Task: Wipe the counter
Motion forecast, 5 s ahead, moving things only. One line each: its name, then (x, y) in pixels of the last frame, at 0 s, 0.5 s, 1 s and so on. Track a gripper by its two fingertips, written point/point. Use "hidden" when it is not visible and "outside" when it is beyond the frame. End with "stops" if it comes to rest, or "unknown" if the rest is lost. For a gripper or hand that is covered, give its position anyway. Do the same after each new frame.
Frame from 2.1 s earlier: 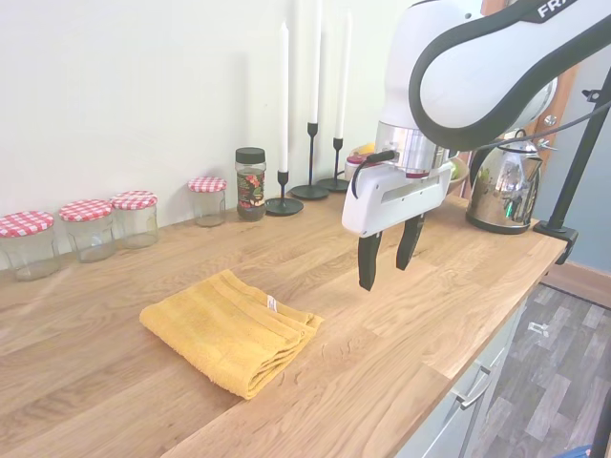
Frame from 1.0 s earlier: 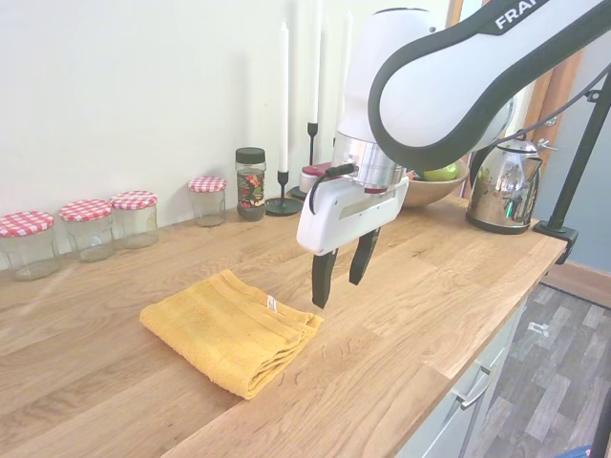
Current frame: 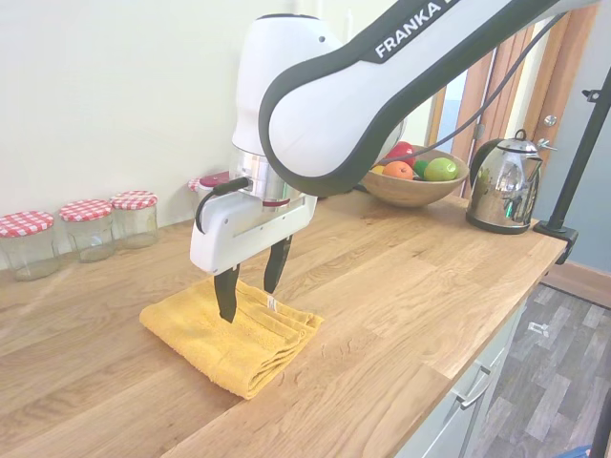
robot gripper: (227, 321)/(268, 292) (220, 323)/(262, 294) (212, 326)/(255, 295) (216, 325)/(252, 297) (222, 323)/(250, 299) (228, 316)/(242, 299) (227, 304)/(233, 300) (226, 301)/(231, 298) (226, 301)/(232, 298) (226, 306)/(237, 298) (217, 312)/(245, 292)

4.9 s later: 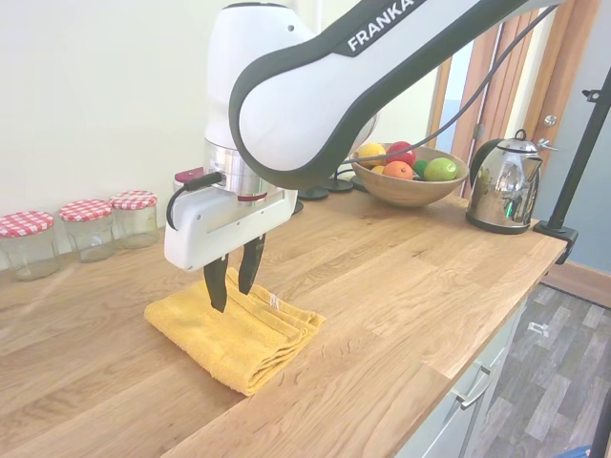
yellow folded towel: (235, 328) (235, 328) (235, 328) (235, 328) (235, 328) (236, 327) (243, 320) (250, 312) (269, 295) (300, 274) (346, 253)
robot gripper: (219, 311)/(243, 293) (212, 318)/(253, 288) (220, 323)/(262, 293) (224, 330)/(264, 299) (225, 333)/(265, 302) (227, 330)/(263, 300) (237, 322)/(261, 296) (247, 314)/(264, 291) (266, 298)/(283, 276) (296, 278)/(312, 258) (343, 256)/(358, 239)

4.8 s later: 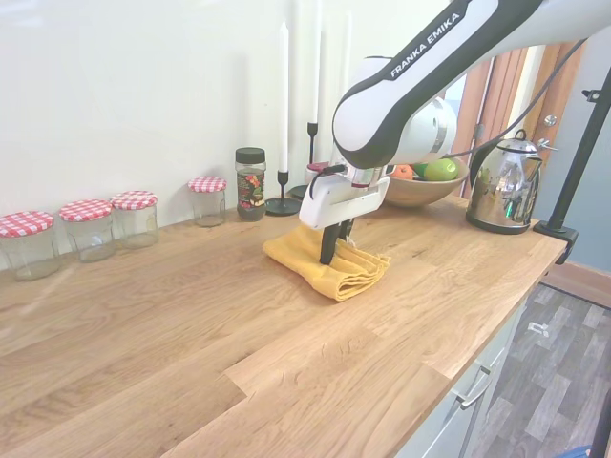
yellow folded towel: (328, 260) (372, 242) (392, 238) (407, 234) (398, 237) (388, 240) (354, 254) (308, 281) (273, 304) (249, 320) (239, 326)
robot gripper: (325, 263)/(341, 245) (369, 246)/(385, 230) (390, 242)/(404, 227) (404, 239)/(417, 225) (394, 242)/(408, 226) (385, 244)/(399, 228) (350, 258)/(365, 240) (305, 283)/(321, 263) (270, 305)/(285, 282) (245, 321)/(260, 296) (235, 327)/(250, 301)

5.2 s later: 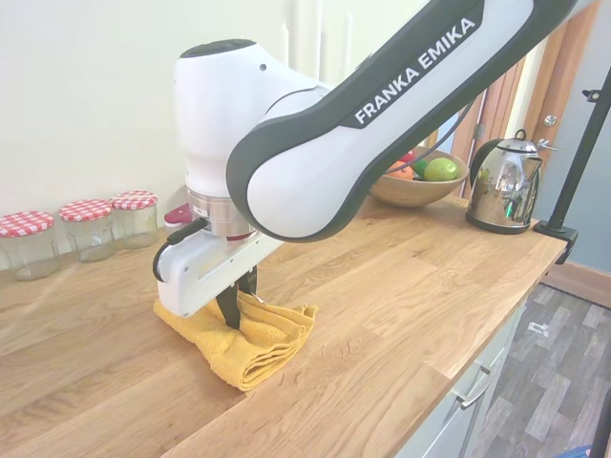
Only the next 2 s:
robot gripper: (234, 328)/(248, 302) (235, 324)/(252, 298) (228, 323)/(256, 293) (220, 330)/(263, 294) (208, 316)/(256, 283)

